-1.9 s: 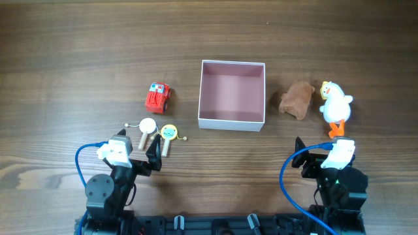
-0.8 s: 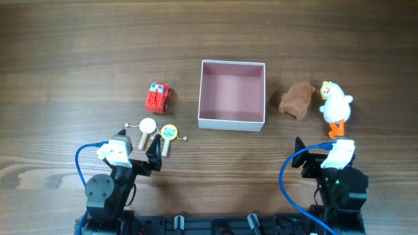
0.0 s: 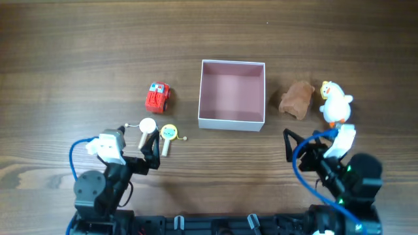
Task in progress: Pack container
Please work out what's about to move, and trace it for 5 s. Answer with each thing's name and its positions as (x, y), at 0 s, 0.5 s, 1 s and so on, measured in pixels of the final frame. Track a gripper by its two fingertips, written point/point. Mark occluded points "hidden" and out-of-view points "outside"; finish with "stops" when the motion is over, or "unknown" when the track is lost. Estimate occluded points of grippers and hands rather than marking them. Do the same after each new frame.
brown plush animal: (297, 100) (297, 100) (296, 100) (296, 101) (291, 95) (263, 74) (221, 86) (219, 91) stops
white plush duck: (336, 108) (336, 108) (336, 108) (336, 108) (336, 108) hidden (336, 108) hidden (336, 108) (335, 108) (318, 99)
robot's left gripper: (123, 127)/(156, 131) (126, 112)/(158, 111) (133, 119)/(163, 116) (136, 128)/(165, 123) stops
robot's right gripper: (286, 130)/(313, 131) (284, 97)/(314, 99) (278, 97)/(309, 96) (283, 95)/(312, 104) (290, 104)/(295, 106) (247, 84)/(254, 84) (214, 93)/(229, 93) (207, 78)/(231, 73) (306, 75)/(336, 88) (324, 99)/(350, 117) (318, 109)/(320, 110)

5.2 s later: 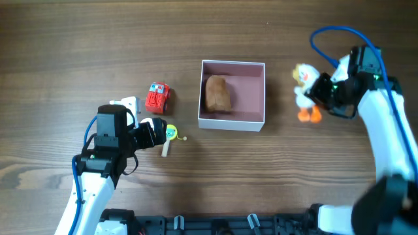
white plush duck: (308, 92) (246, 86) (242, 89) stops
red toy truck: (157, 97) (157, 97) (157, 97) (157, 97) (157, 97) (157, 97) (157, 97) (159, 98) (158, 95) (170, 92) (225, 95)
robot's left gripper: (136, 128)/(165, 124) (136, 128)/(165, 124) (136, 128)/(165, 124) (136, 128)/(165, 124) (136, 128)/(165, 124) (138, 119)/(167, 117) (136, 95)/(166, 100) (147, 104)/(171, 110) (155, 102)/(169, 106) (158, 85)/(175, 90) (221, 86)/(227, 105)
robot's right gripper: (304, 91)/(306, 92) (245, 87)/(248, 87) (236, 91)/(254, 92) (255, 71)/(268, 72) (305, 75)/(330, 89) (319, 82)/(343, 104) stops

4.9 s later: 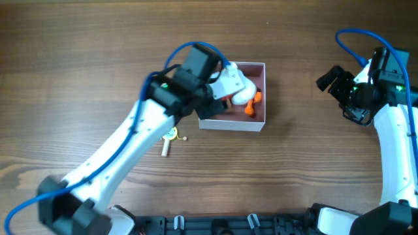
red toy truck: (221, 93) (238, 100) (244, 113) stops
yellow rattle drum: (168, 137) (168, 137) (168, 137) (168, 137) (169, 137) (171, 138) (213, 93) (229, 94) (231, 102) stops
robot's left gripper: (215, 84)/(223, 103) (232, 89)/(235, 108) (220, 76)/(233, 108) (151, 116)/(183, 123) (160, 148)/(181, 150) (172, 151)/(172, 151) (197, 97)/(198, 98) (224, 98)/(232, 107) (173, 100)/(204, 118) (130, 143)/(156, 143) (141, 145)/(154, 147)

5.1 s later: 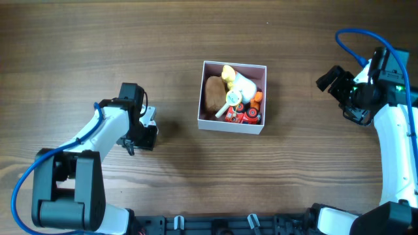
white rattle drum: (148, 131) (163, 97) (213, 85) (250, 99) (252, 103) stops
robot's left gripper: (141, 145)/(154, 146) (144, 143)/(146, 143) (228, 86)/(229, 87) (236, 103)/(249, 110) (199, 120)/(215, 126) (146, 145)/(165, 149) (103, 144)/(147, 142) (70, 131)/(111, 115) (104, 141)/(139, 139) (116, 143)/(149, 144) (114, 148)/(147, 147)

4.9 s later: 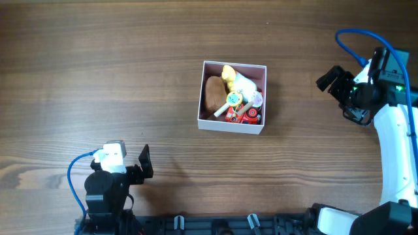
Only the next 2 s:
robot's right gripper: (318, 82)/(342, 104) (320, 80)/(344, 102) (321, 103)/(353, 114) (304, 127)/(337, 131) (307, 127)/(341, 132)

